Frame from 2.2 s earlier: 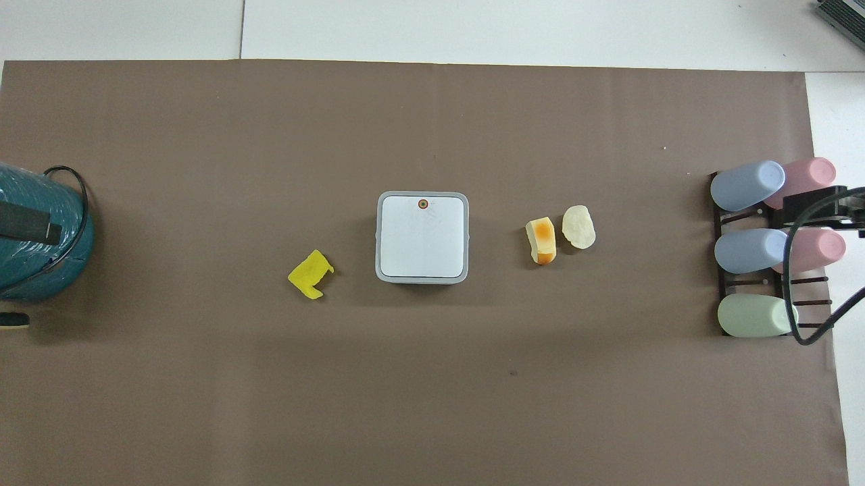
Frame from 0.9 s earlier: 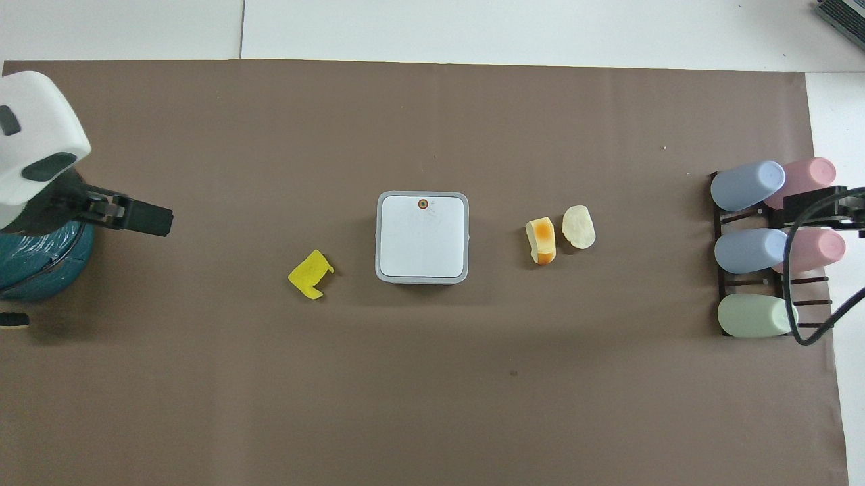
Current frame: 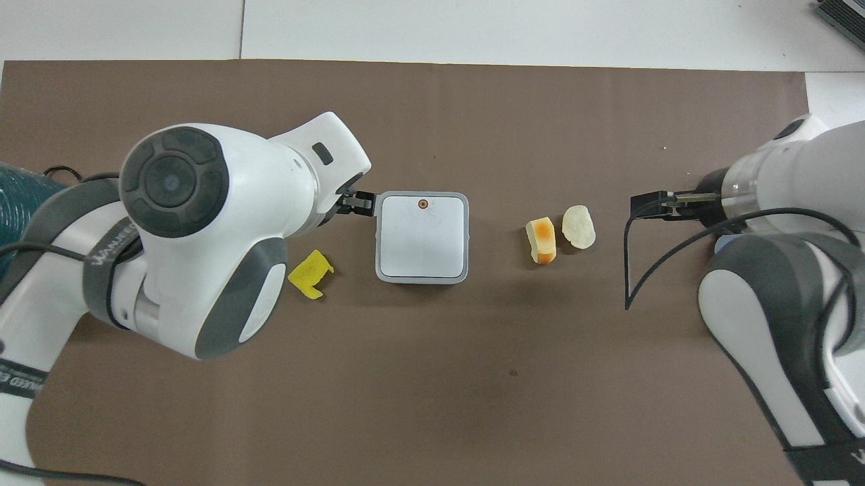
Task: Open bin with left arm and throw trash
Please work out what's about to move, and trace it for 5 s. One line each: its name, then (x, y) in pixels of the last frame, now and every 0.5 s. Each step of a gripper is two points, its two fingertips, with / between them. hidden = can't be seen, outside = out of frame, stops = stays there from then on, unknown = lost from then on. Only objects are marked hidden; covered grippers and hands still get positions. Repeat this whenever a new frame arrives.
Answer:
white bin lid: (422, 236) (422, 236) (422, 236) (422, 236) (422, 236) (422, 252) (422, 266) stops
bread piece with orange crust: (541, 240) (541, 240) (541, 240) (541, 234) (552, 221) (551, 204) (489, 195) (434, 212) (434, 227) (443, 226) (443, 225)
robot's left gripper: (363, 198)/(316, 191) (388, 185)/(387, 185) (403, 191)/(402, 191) (421, 205)/(420, 205) (421, 207)/(420, 207) (391, 231)/(390, 231) (334, 246)/(333, 246) (328, 242)/(300, 237) (322, 256)/(288, 247) (327, 277)/(288, 266) (313, 267)/(312, 266)
robot's right gripper: (694, 212)/(635, 211) (592, 225)/(543, 230) (568, 230)/(527, 235) (538, 231)/(529, 232) (555, 208)/(552, 208) (563, 190)/(560, 189) (497, 190)/(494, 188) (431, 205)/(427, 200) (447, 227)/(418, 197) (509, 190)/(471, 154) (615, 194)/(566, 191)

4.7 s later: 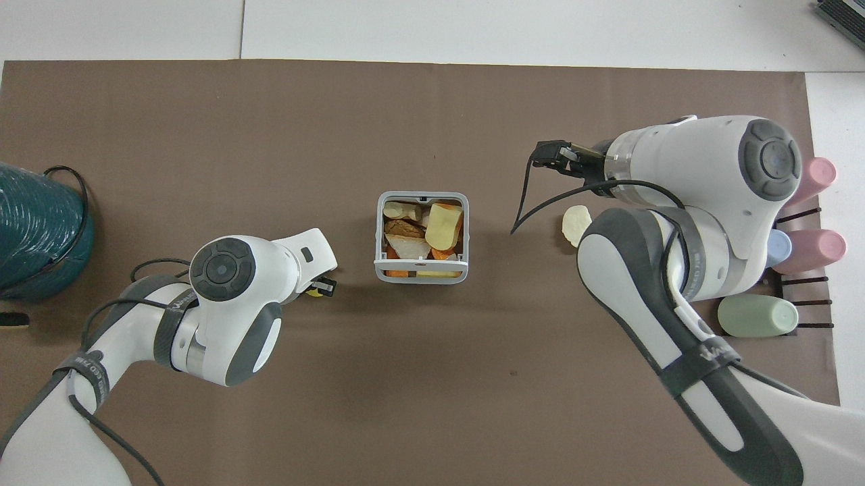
yellow peel scrap: (309, 274) hidden hidden hidden hidden (420, 229) (420, 233) (420, 240) stops
pale oval food slice: (578, 227) (578, 227) (578, 227) (580, 220) (588, 194) (538, 171) (448, 186) (404, 225) (402, 245) stops
robot's left gripper: (319, 279)/(299, 273) (318, 234)/(317, 233) (348, 182)/(346, 182) (425, 221)/(416, 217) (430, 232)/(381, 208) (350, 228)/(297, 211) (251, 213)/(191, 207) (158, 206)/(89, 207) (91, 187)/(14, 190) (99, 200)/(23, 202) (99, 202)/(23, 204)
robot's right gripper: (579, 181)/(534, 159) (617, 208)/(569, 213) (608, 227)/(563, 235) (589, 233)/(570, 236) (586, 213)/(580, 214) (528, 191)/(521, 188) (430, 207)/(425, 202) (412, 237)/(406, 233) (424, 248)/(396, 226) (453, 232)/(410, 201) (585, 160)/(534, 135)

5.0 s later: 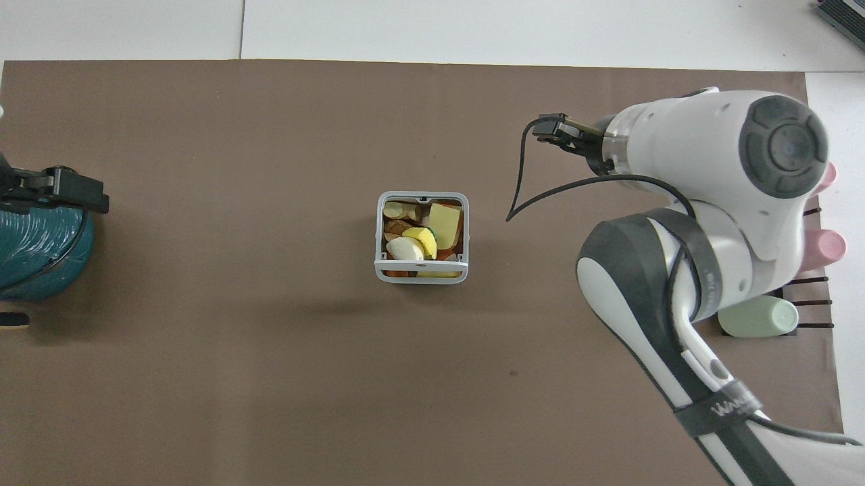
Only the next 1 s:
robot's right gripper: (594, 159)/(542, 135) (737, 185)/(673, 165) outside/(805, 211)

